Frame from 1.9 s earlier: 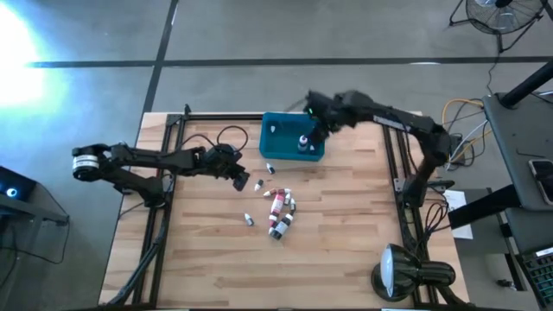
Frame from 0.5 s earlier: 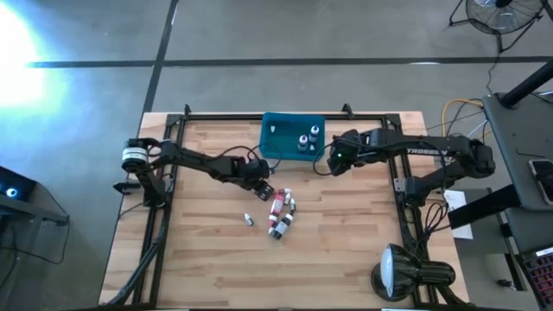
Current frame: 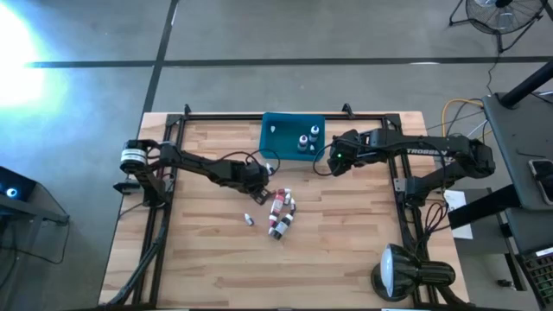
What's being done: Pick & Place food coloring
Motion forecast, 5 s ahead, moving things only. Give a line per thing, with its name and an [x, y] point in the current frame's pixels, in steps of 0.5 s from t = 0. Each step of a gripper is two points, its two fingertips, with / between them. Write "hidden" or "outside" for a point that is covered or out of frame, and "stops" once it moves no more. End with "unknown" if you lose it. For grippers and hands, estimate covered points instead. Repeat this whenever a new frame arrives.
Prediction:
large dark food coloring bottle: [283, 225] [283, 225] [283, 225] [283, 225] [283, 225] [283, 225] [283, 225] [283, 225] [283, 224] [301, 221] [330, 217]
robot's left gripper: [254, 185]/[260, 189] [258, 184]/[260, 186] [260, 172]/[261, 173] [273, 142]/[273, 143] [265, 133]/[268, 138] [264, 153]/[266, 161] [249, 187]/[254, 193] [244, 196]/[250, 202] [244, 196]/[249, 202] [244, 196]/[249, 202] [244, 192]/[249, 197]
robot's right gripper: [344, 161]/[353, 157] [344, 161]/[353, 157] [344, 157]/[354, 153] [346, 150]/[355, 147] [344, 155]/[353, 152] [312, 196]/[311, 186] [301, 219]/[295, 210] [293, 222]/[287, 214] [290, 221]/[285, 216] [299, 212]/[297, 208] [330, 203]/[333, 201]

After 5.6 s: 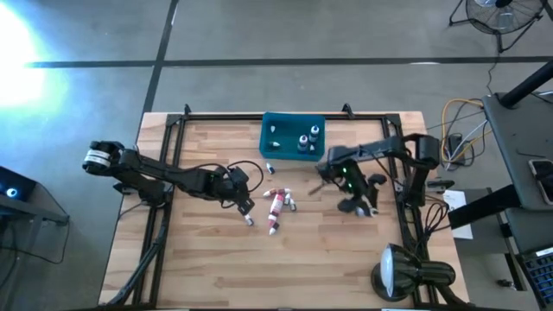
large dark food coloring bottle: [365, 212] [380, 232] [383, 240] stops
robot's right gripper: [371, 216]/[375, 212] [385, 237]/[390, 233] [385, 240]/[393, 234] [376, 232]/[384, 223] [381, 236]/[394, 229] [383, 245]/[394, 238] [384, 246]/[392, 240] [388, 245]/[394, 241] stops

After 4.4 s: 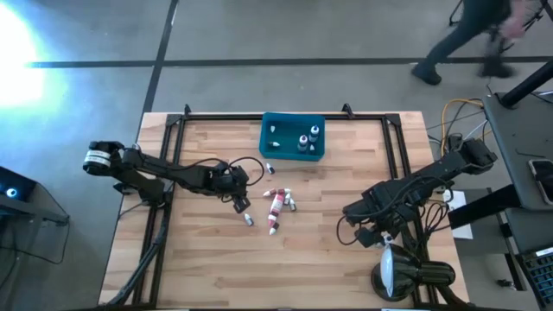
large dark food coloring bottle: [384, 241] [384, 241] [383, 240] [381, 237] [356, 219] [318, 191] [303, 177] [304, 174] stops
robot's left gripper: [244, 184]/[248, 191] [244, 183]/[248, 190] [244, 183]/[248, 190] [244, 183]/[248, 190] [242, 184]/[247, 191] [239, 189]/[245, 195] [237, 189]/[243, 195] [232, 189]/[238, 195] stops
robot's right gripper: [383, 245]/[392, 240] [383, 246]/[395, 239] [384, 246]/[394, 240] [386, 245]/[392, 242] [355, 214]/[357, 210] [329, 177]/[329, 177] [295, 184]/[294, 175] [292, 182]/[291, 173] [296, 177]/[294, 168] stops

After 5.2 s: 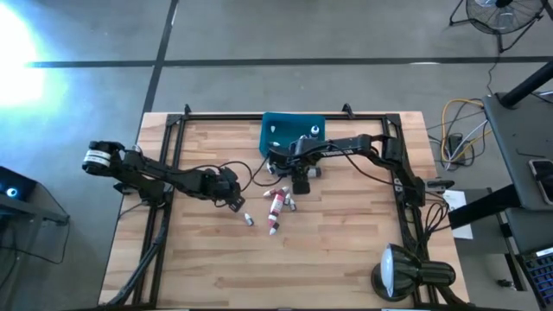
large dark food coloring bottle: [306, 172] [303, 148] [319, 138] [314, 117] [308, 103] [305, 105] [311, 117] [317, 129] stops
robot's left gripper: [232, 187]/[238, 193] [235, 188]/[240, 194] [238, 187]/[244, 193] [239, 186]/[244, 192] [241, 184]/[246, 190] [240, 183]/[246, 189] [240, 182]/[245, 188] [240, 182]/[246, 188] [241, 182]/[246, 188] [247, 186]/[252, 191] [260, 195]/[265, 199]
robot's right gripper: [297, 177]/[297, 172] [288, 140]/[292, 137] [317, 134]/[321, 133] [315, 127]/[320, 126] [306, 95]/[309, 93] [301, 100]/[304, 98] [310, 107]/[314, 106] [312, 116]/[317, 114] [313, 114]/[318, 112] [318, 130]/[323, 125] [326, 161]/[333, 159]

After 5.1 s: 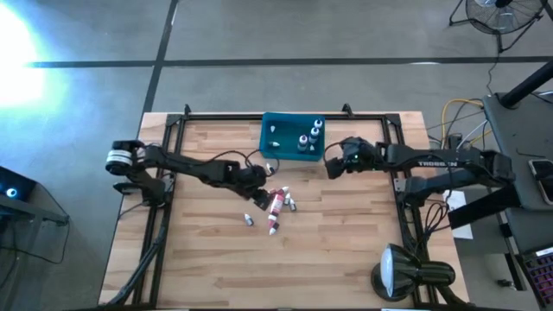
large red food coloring bottle: [276, 206] [276, 206] [276, 206] [276, 206] [276, 206] hidden hidden [201, 214] [206, 216] [210, 216] [212, 215]
small red food coloring bottle: [270, 193] hidden hidden hidden hidden hidden hidden [179, 179] stops
robot's left gripper: [263, 196]/[268, 200] [265, 209]/[272, 213] [269, 214]/[276, 218] [270, 215]/[276, 219] [269, 214]/[272, 216] [235, 199]/[237, 203] [207, 211]/[209, 215] [196, 216]/[197, 220] [202, 215]/[204, 220] [205, 214]/[207, 219] [205, 211]/[207, 217]
robot's right gripper: [325, 165]/[332, 162] [331, 173]/[339, 172] [334, 174]/[342, 173] [335, 172]/[343, 171] [338, 171]/[347, 170] [338, 171]/[347, 170] [337, 185]/[344, 185] [337, 186]/[343, 186] [337, 185]/[343, 186] [336, 186]/[342, 186] [330, 189]/[337, 189]

